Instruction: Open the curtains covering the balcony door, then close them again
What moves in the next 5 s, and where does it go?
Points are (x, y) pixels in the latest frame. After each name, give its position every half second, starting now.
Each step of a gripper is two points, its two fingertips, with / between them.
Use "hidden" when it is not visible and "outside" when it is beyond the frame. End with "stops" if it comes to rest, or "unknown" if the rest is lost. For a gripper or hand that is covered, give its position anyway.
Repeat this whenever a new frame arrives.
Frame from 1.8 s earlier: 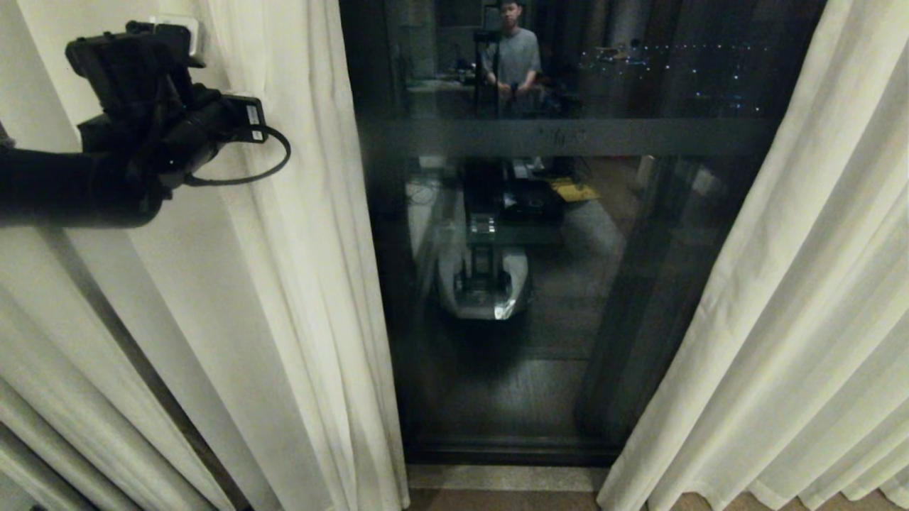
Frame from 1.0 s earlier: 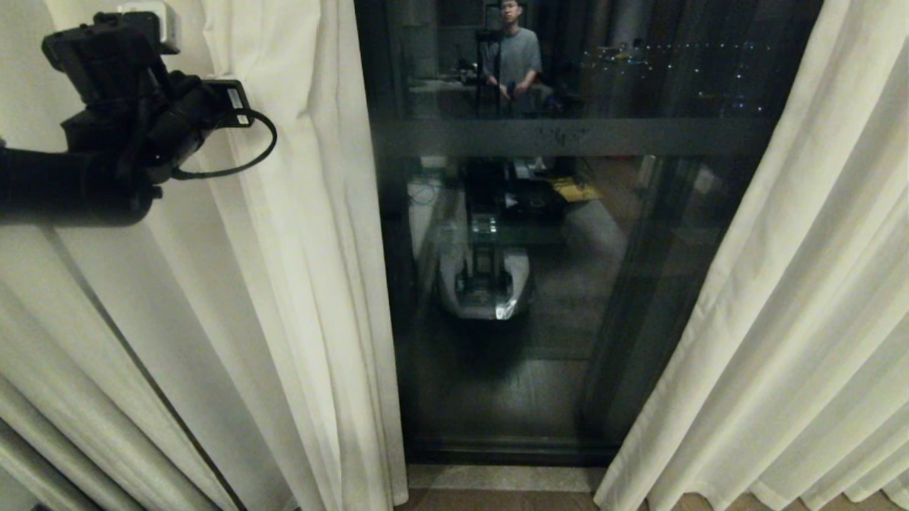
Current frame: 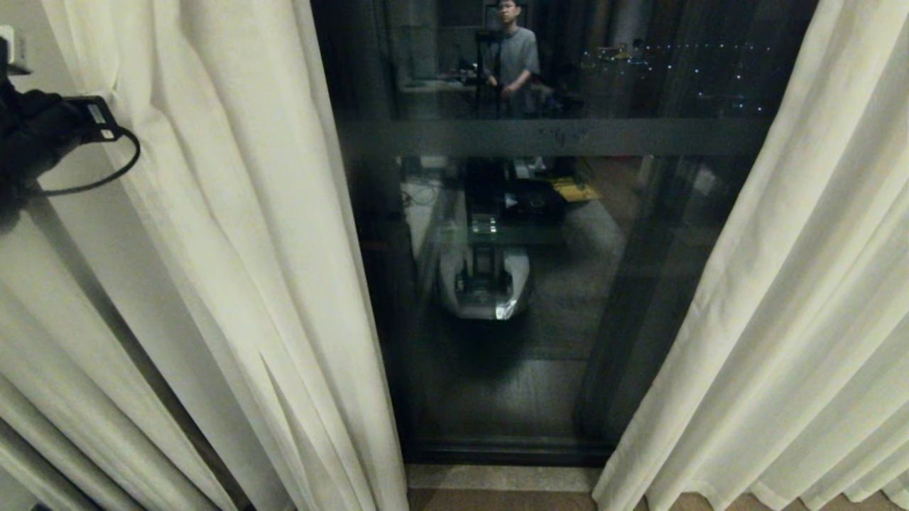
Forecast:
white sheer curtain: (236, 238) (203, 238) (156, 247) (125, 254) (123, 255) (128, 255) (143, 251) (152, 248) (161, 244) (170, 241) (176, 241)
robot's left gripper: (102, 94)/(104, 94) (29, 116)/(31, 116) outside outside outside outside (10, 60)/(12, 60) (14, 55)/(16, 55) outside/(35, 43) outside/(29, 53) outside/(27, 98)

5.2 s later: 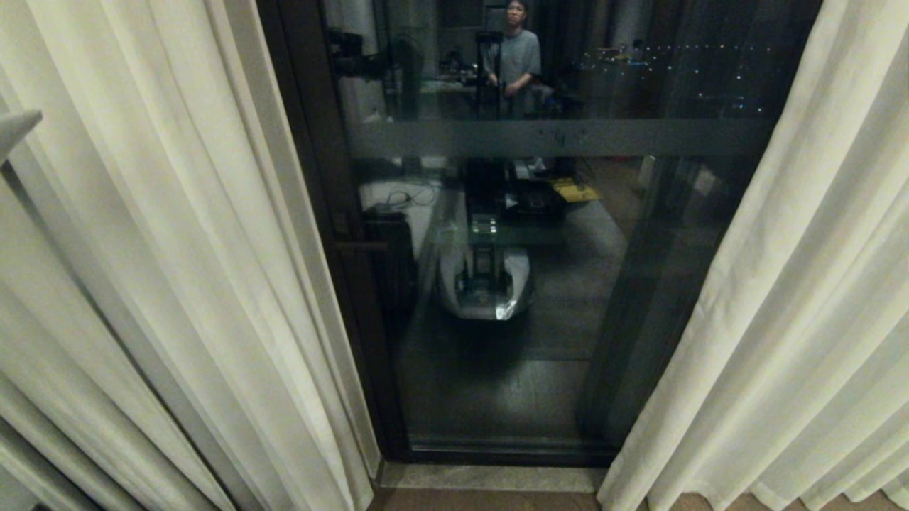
robot's left gripper: outside/(33, 111) outside/(4, 118) (63, 179)/(66, 179) (112, 242)/(114, 242) (135, 300)/(136, 300) (106, 414)/(109, 414) outside outside outside stops

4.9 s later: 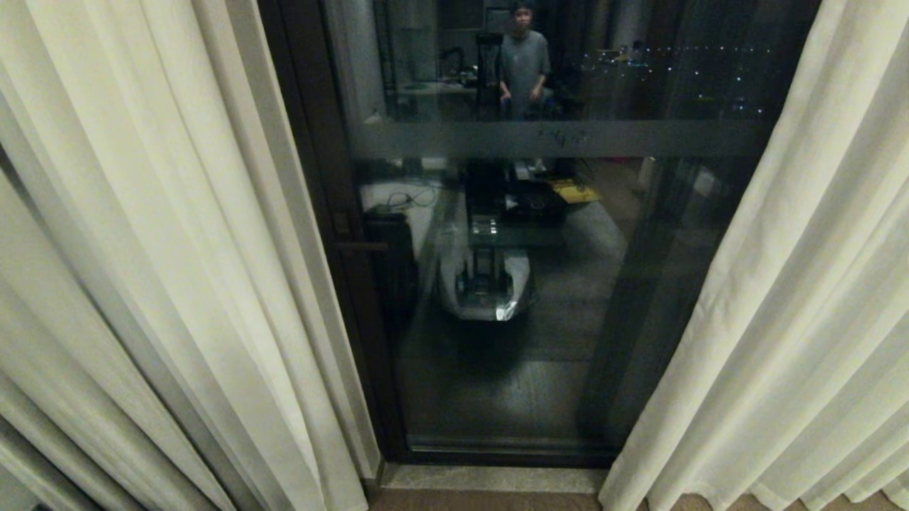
white sheer curtain: (173, 241) (173, 241) (173, 241) (172, 242) (157, 245) (128, 254) (115, 263) (102, 271) stops
white sheer curtain: (802, 305) (802, 305) (802, 305) (801, 304) (791, 296) (771, 280) (758, 273) (745, 267) stops

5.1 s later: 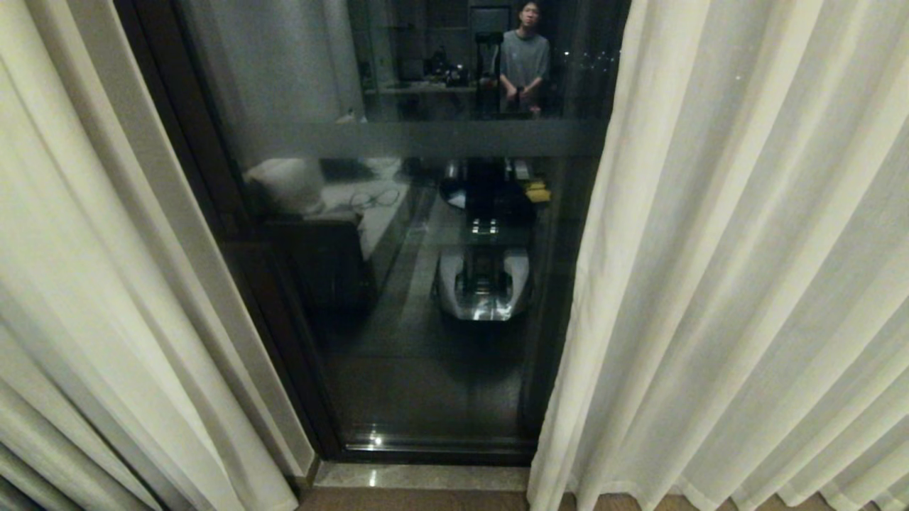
white sheer curtain: (743, 265) (743, 265) (743, 265) (743, 265) (743, 265) (743, 265) (746, 266) (755, 270) (766, 274) (783, 281) (793, 283)
robot's right gripper: outside (817, 202)/(835, 200) (717, 152)/(770, 145) (664, 155)/(728, 147) (637, 143)/(702, 139) (622, 154)/(685, 153) (627, 158)/(666, 158) (655, 148)/(657, 148) (698, 147)/(700, 147) (777, 134)/(779, 134) (798, 136)/(800, 136)

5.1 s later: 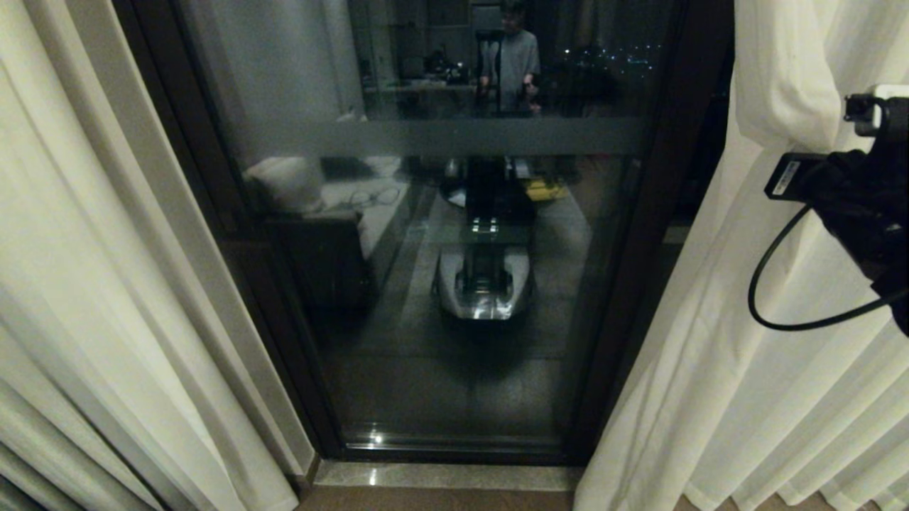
white sheer curtain: (99, 273) (99, 273) (99, 273) (93, 284) (82, 304) (75, 329) (68, 355) (61, 376) (55, 397) (50, 414) (44, 427)
white sheer curtain: (795, 284) (795, 286) (795, 289) (785, 286) (768, 280) (752, 272) (736, 264) (725, 260) (714, 256) (698, 254) (686, 252)
robot's right gripper: (801, 137)/(803, 138) (811, 153)/(814, 153) (823, 156)/(826, 156) (828, 162)/(830, 162) (840, 162)/(842, 163) (862, 164)/(865, 164) (877, 165)/(880, 165) (887, 168)/(890, 169) (906, 163)/(908, 163) (904, 151)/(907, 152) (896, 156)/(899, 157)

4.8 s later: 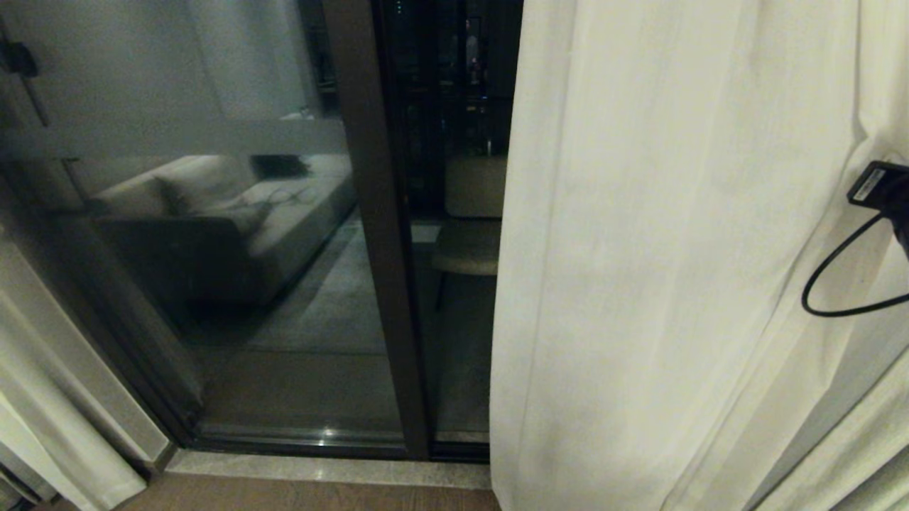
white sheer curtain: (47, 423) (41, 434) (36, 443) (30, 449) (25, 455) (19, 465) stops
white sheer curtain: (689, 253) (682, 251) (685, 251) (688, 251) (692, 250) (708, 250) (719, 251) (721, 251) (730, 255) (743, 258) (757, 261)
robot's right gripper: (899, 154)/(902, 154) (897, 160)/(900, 161) outside outside outside outside outside outside outside outside outside

